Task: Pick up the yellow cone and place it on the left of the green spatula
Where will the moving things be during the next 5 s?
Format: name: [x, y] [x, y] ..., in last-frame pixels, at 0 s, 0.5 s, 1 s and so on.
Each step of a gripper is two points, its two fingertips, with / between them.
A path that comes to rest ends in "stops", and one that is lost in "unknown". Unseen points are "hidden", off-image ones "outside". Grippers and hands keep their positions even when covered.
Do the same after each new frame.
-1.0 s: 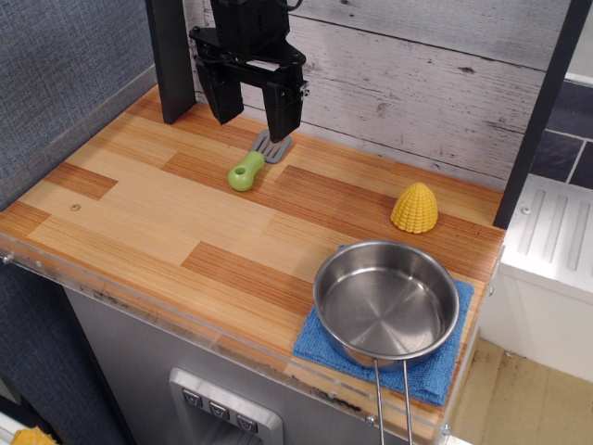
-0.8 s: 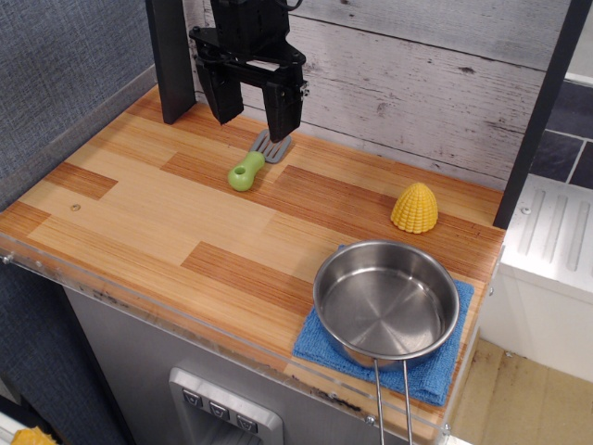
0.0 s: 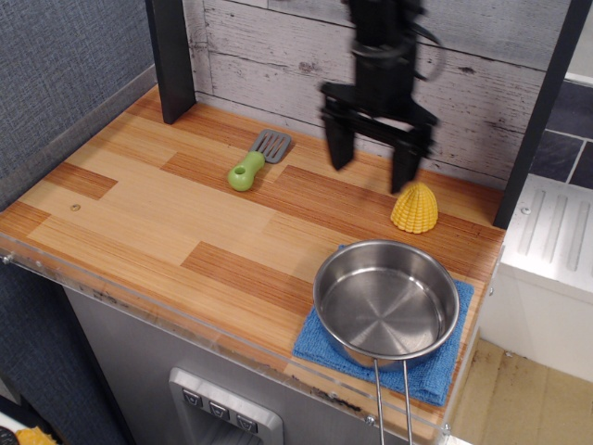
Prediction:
yellow toy corn cone: [414, 209] [410, 208] [404, 207] [357, 165] [226, 102] [204, 113] [182, 124] [181, 140] [183, 151] stops
black robot gripper: [341, 167]/[398, 190] [378, 187]/[429, 210] [388, 201]/[428, 221] [341, 159]/[381, 174] [212, 98]/[250, 112] [189, 109]/[226, 122] [167, 121]/[201, 133] [165, 117]/[203, 130] [164, 96]/[209, 109] [204, 117]/[254, 136] [209, 153]/[263, 175]

